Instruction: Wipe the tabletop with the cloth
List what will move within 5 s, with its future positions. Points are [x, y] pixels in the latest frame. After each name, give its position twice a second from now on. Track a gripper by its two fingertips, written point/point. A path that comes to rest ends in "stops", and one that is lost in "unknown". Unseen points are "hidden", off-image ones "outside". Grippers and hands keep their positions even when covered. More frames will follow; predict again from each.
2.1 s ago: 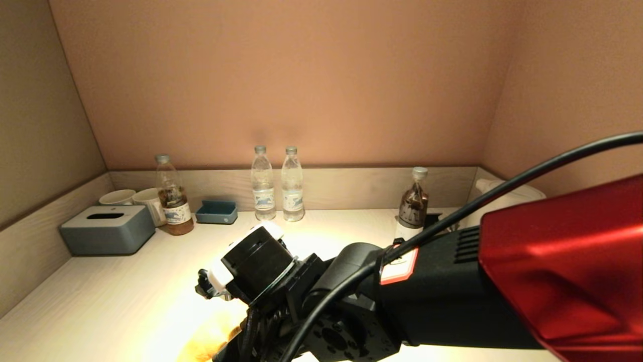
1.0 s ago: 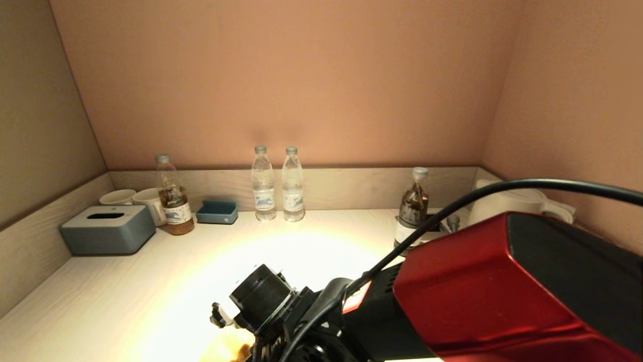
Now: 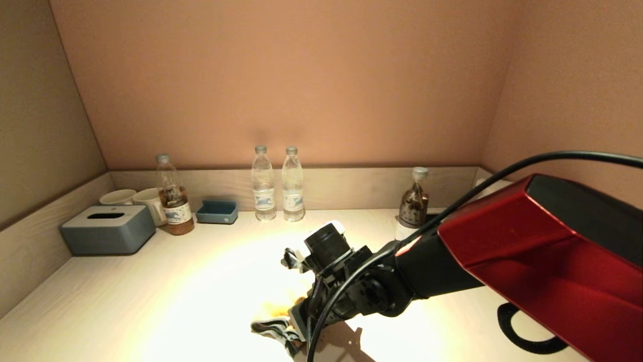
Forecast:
orange and gray cloth: [286, 322] [263, 307] [246, 324] [274, 334] [287, 311] [268, 315] [240, 333] [250, 356] [299, 349] [324, 311] [315, 276]
robot's right gripper: [298, 311]/[302, 308] [279, 283]/[284, 281] [257, 326]/[262, 322] [295, 344]/[300, 340] [304, 302]/[308, 299] [277, 292]/[282, 290] [251, 320]/[256, 316] outside/[268, 361] [312, 356]/[317, 352] [336, 306]/[340, 303] [325, 268]/[329, 267]

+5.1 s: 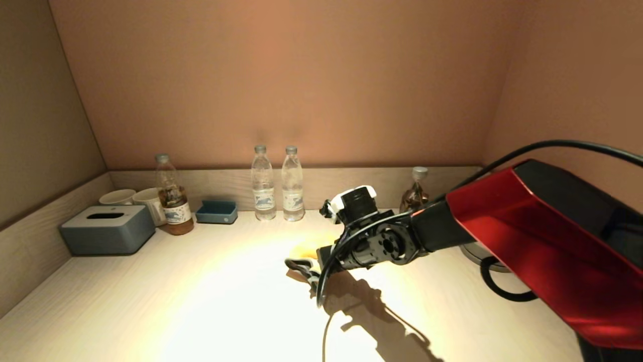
orange and gray cloth: [311, 266] [306, 261] [301, 256] [280, 284] [256, 328] [311, 295] [337, 268] [323, 248] [324, 245] [328, 253] [302, 287]
robot's right gripper: [320, 258]/[324, 257] [310, 247]/[314, 246] [308, 262]/[312, 261] [281, 292]/[286, 290] [271, 325]/[276, 322] [324, 295]/[328, 293] [342, 269]/[346, 268] [331, 242]/[335, 242] [331, 243]/[334, 243] [337, 260]/[341, 260] [313, 289]/[318, 287]

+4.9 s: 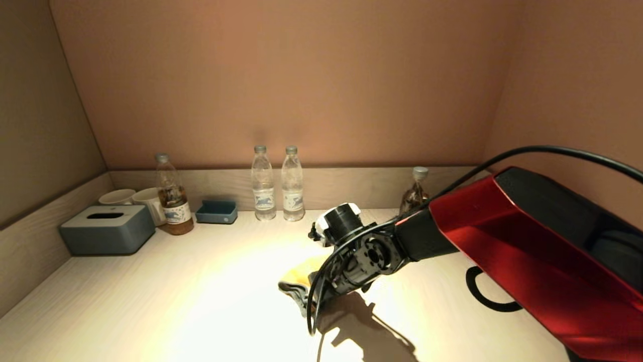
orange and gray cloth: [306, 284] [275, 309] [250, 325] [246, 322] [277, 308] [315, 293] [321, 311] [318, 338] [287, 349] [249, 355] [270, 332]
robot's right gripper: [317, 287]/[321, 286] [284, 307]/[289, 304] [261, 321]/[266, 318] [257, 321]/[263, 318] [285, 305]/[290, 303] [327, 295]/[331, 294] [339, 293]/[344, 292] [333, 348]/[338, 346] outside [255, 358]/[261, 354] [264, 334]/[270, 331]

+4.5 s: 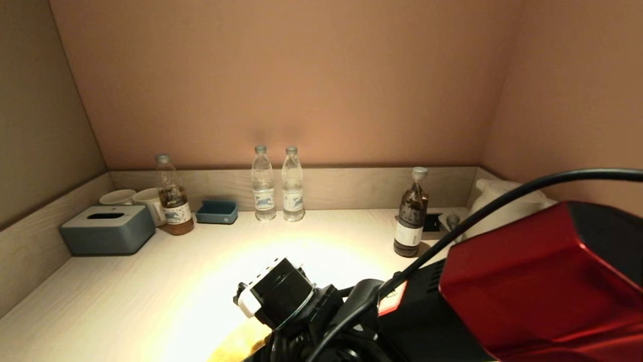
orange and gray cloth: [246, 355] [272, 330] [306, 330] [345, 342] [354, 345] [360, 333] [367, 326] [368, 327] [361, 325] [350, 324] [339, 322]
robot's right gripper: [256, 359]/[261, 355] [268, 332]/[273, 329] [305, 321]/[310, 319] [357, 346]/[362, 343] [368, 351]/[373, 348] [364, 331]/[369, 328] [381, 327]/[387, 325] [376, 327]/[381, 325] [368, 324]/[373, 322] [361, 322]/[366, 320] [342, 328]/[347, 326]

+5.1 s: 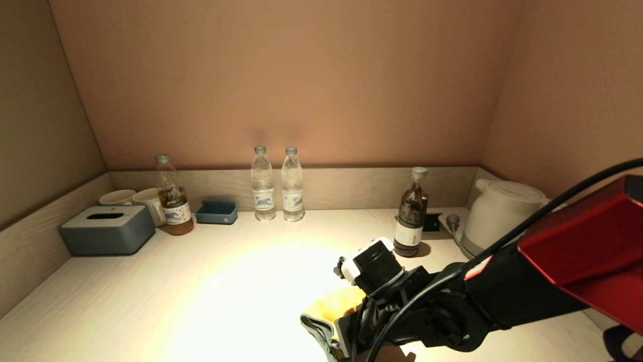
orange and gray cloth: [337, 322] [297, 339] [257, 356] hidden hidden [307, 348] [342, 345] [393, 336] [454, 317] [516, 299] [521, 295]
robot's right gripper: [339, 331]/[344, 329] [316, 353]/[321, 350] [273, 356]/[278, 352] outside outside [321, 352]/[326, 349] [351, 348]/[356, 345] [405, 352]/[410, 349] [473, 325]/[479, 324] [528, 299]/[535, 299] [542, 297]/[549, 298]

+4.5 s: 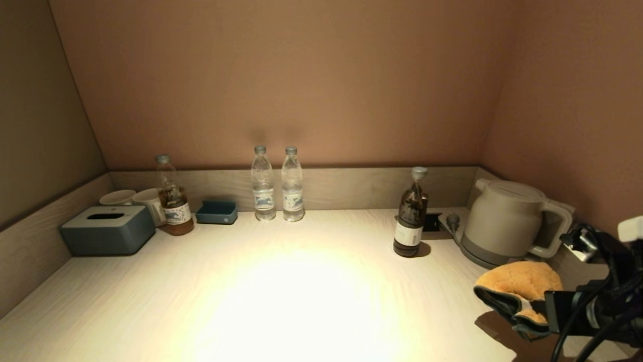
orange and gray cloth: [520, 298] [521, 295] [521, 291] [521, 288] [517, 285] [519, 292] [520, 304] stops
robot's right gripper: [530, 299]/[536, 299] [542, 297]/[549, 298] [536, 288]/[542, 289] [526, 284]/[533, 285] [520, 280]/[526, 282] [521, 289]/[527, 291] [511, 290]/[538, 298] [504, 278]/[551, 289] [517, 258]/[564, 259] [607, 240]/[608, 240] outside

